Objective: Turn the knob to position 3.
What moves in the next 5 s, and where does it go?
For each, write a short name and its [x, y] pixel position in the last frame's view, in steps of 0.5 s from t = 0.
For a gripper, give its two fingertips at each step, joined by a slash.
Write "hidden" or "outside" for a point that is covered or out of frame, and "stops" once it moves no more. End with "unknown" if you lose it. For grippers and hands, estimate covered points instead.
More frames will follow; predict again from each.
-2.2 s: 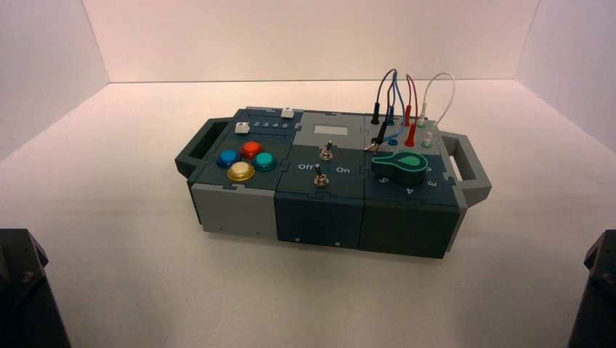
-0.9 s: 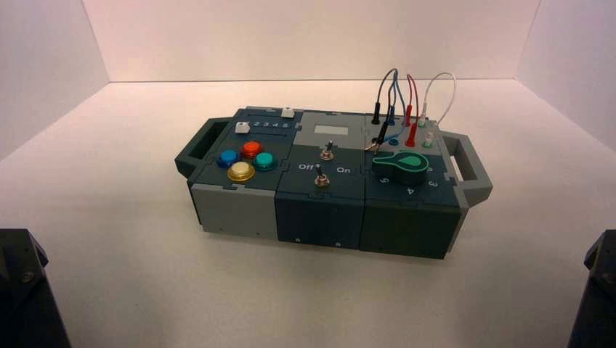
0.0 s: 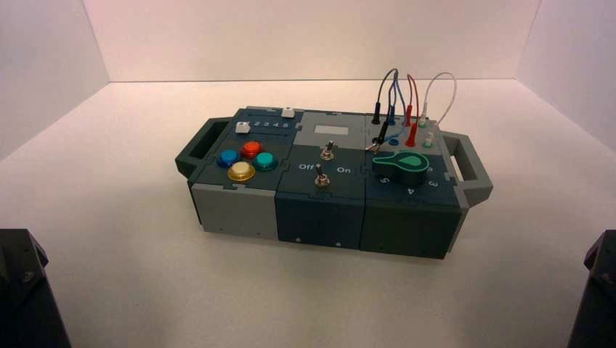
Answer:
left gripper: outside outside outside outside [197, 5]/[200, 3] [200, 19]/[206, 14] [204, 30]/[211, 25] [207, 45]/[214, 40] [216, 45]/[223, 40] [230, 38]/[236, 33] [244, 32]/[249, 26]
right gripper: outside [427, 24]/[431, 25] [409, 53]/[413, 54] [394, 76]/[398, 77] [390, 99]/[394, 100] [382, 121]/[387, 122] [382, 130]/[387, 131] [379, 133]/[383, 134] [375, 136]/[379, 137] [372, 138]/[376, 139] [369, 140]/[373, 141]

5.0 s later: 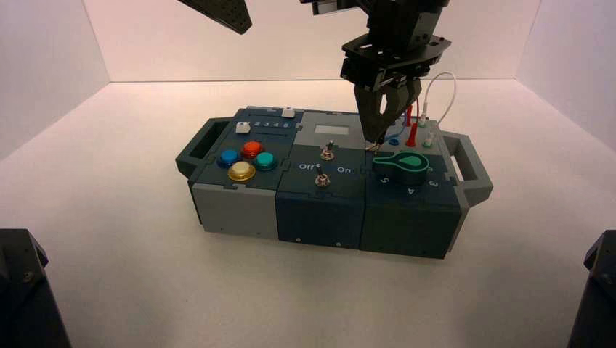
left gripper: [244, 32]/[249, 26] [244, 33]/[250, 27] [241, 45]/[247, 39] [232, 70]/[237, 65] [220, 82]/[225, 76] [218, 95]/[223, 89] [222, 98]/[226, 92] [228, 90]/[233, 84] [238, 79]/[243, 72] [247, 67]/[253, 60] [246, 81]/[252, 74]
right gripper: [369, 140]/[373, 141] [370, 146]/[374, 147] [371, 151]/[375, 152] [370, 155]/[375, 156] [370, 161]/[375, 162] [373, 165]/[378, 166] [379, 171]/[384, 172] [385, 172]/[390, 173] [391, 169]/[396, 170] [397, 166]/[402, 167] [402, 164]/[407, 165]

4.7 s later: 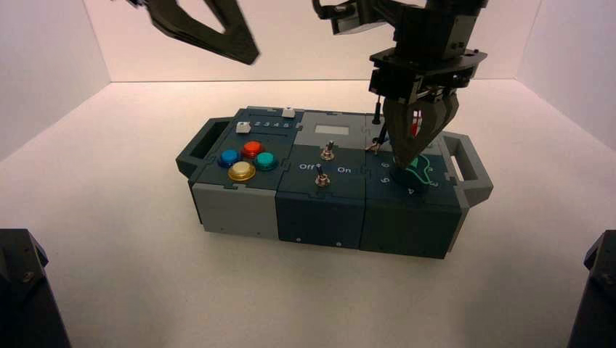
left gripper: [251, 63]/[257, 55] [242, 94]/[248, 87] [234, 125]/[239, 119] [231, 130]/[237, 124] [233, 116]/[238, 110] [235, 103]/[240, 97] [236, 101]/[241, 94] [237, 105]/[241, 97] [236, 108]/[241, 100] [235, 112]/[239, 105] [234, 114]/[239, 106]
right gripper: [399, 165]/[404, 166] [404, 163]/[409, 164] [409, 160]/[415, 161] [410, 164]/[415, 165] [407, 172]/[413, 173] [405, 180]/[411, 181] [405, 187]/[411, 188] [407, 193]/[413, 194] [411, 194]/[417, 195] [417, 193]/[423, 194] [422, 190]/[427, 191]

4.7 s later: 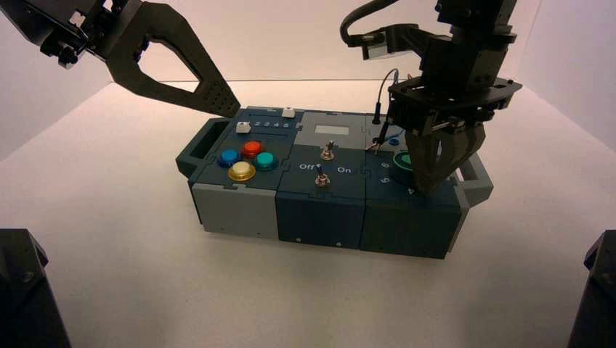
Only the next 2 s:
left gripper: [234, 114]/[239, 107] [234, 114]/[239, 106] [234, 113]/[239, 105] [237, 107]/[242, 99] [244, 92]/[249, 84]
right gripper: [420, 192]/[425, 193] [423, 188]/[429, 189] [426, 183]/[432, 184] [426, 171]/[431, 172] [419, 146]/[424, 147]

